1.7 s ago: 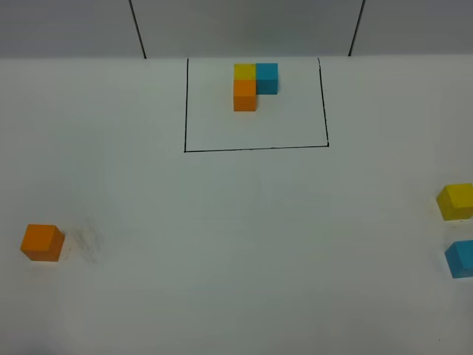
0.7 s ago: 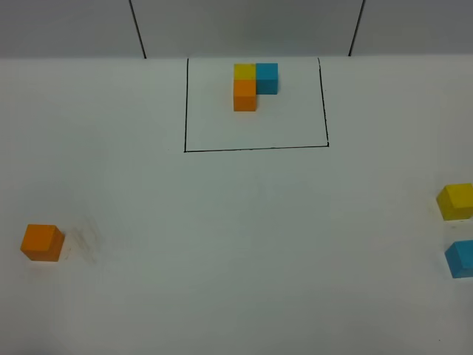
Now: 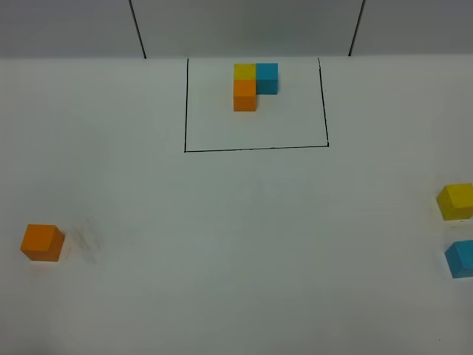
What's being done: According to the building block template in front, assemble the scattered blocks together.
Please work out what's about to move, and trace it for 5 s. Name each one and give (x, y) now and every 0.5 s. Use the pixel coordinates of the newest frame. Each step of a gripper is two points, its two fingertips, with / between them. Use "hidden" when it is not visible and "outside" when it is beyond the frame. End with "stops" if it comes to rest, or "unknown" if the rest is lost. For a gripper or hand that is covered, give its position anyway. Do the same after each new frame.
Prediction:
orange cube: (43, 243) (43, 243) (43, 243) (43, 243) (43, 243) (43, 243) (43, 243) (43, 243) (43, 243) (38, 244) (29, 240)
left gripper: outside outside outside outside outside outside (0, 241)/(42, 238) (7, 243)/(53, 240) (13, 244)/(59, 240) (18, 245)/(53, 241) (14, 241)/(45, 236)

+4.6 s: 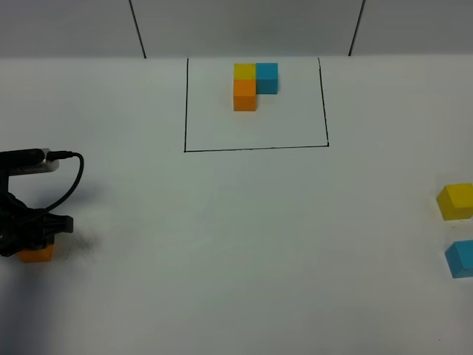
orange cube: (35, 244) (27, 238) (4, 227) (31, 215) (118, 184) (165, 188) (182, 190) (196, 179) (199, 181) (198, 191) (198, 193)
left gripper: (20, 246)/(50, 241) (11, 239)/(42, 234) (0, 228)/(19, 223) (15, 216)/(45, 211) (102, 180)/(133, 182) (149, 184)/(180, 188) (167, 186)/(198, 190) (180, 176)/(211, 178) (183, 179)/(214, 179) (182, 189)/(213, 189) (183, 190)/(213, 191)

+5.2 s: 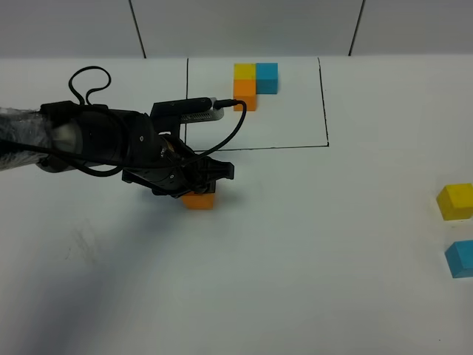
left gripper: (183, 189)/(214, 190) (187, 184)/(217, 186) (184, 187)/(214, 190) (182, 188)/(212, 193) (176, 189)/(215, 195) (167, 189)/(222, 196) (155, 198)/(211, 208) (145, 175)/(203, 185) (124, 153)/(183, 163) (114, 148)/(175, 159) (62, 149)/(125, 153)

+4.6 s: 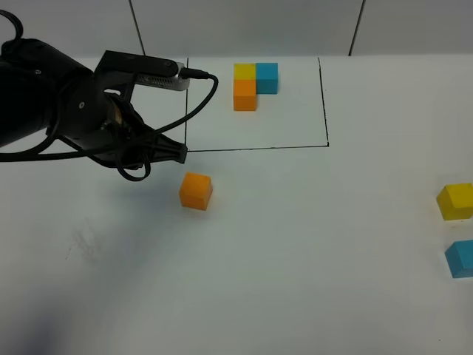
left gripper: (106, 147)/(169, 156) (51, 150)/(114, 152) (0, 180)/(27, 175) outside outside outside outside outside outside outside outside

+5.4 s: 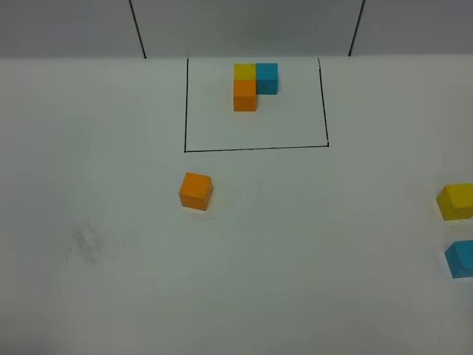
right gripper: outside outside outside outside outside outside outside outside outside (469, 200)/(472, 195) (453, 201)/(472, 195)

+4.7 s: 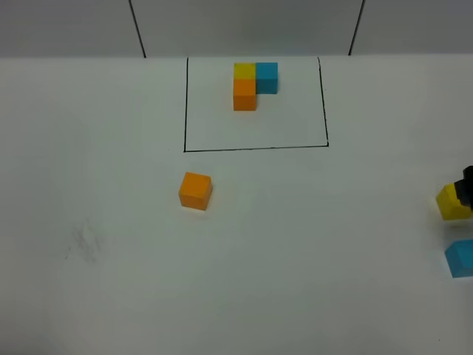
yellow cube: (457, 202) (457, 202) (457, 202) (457, 202) (456, 198) (443, 158) (429, 135) (395, 128) (334, 105) (261, 95) (227, 115)
right gripper: (462, 201)/(472, 195) (446, 200)/(472, 195) (435, 204)/(472, 198) (433, 211)/(472, 205) (439, 208)/(472, 203) (425, 166)/(459, 161) (409, 142)/(446, 139) (374, 135)/(413, 134) (314, 111)/(353, 113) (242, 100)/(279, 103) (208, 118)/(243, 122)

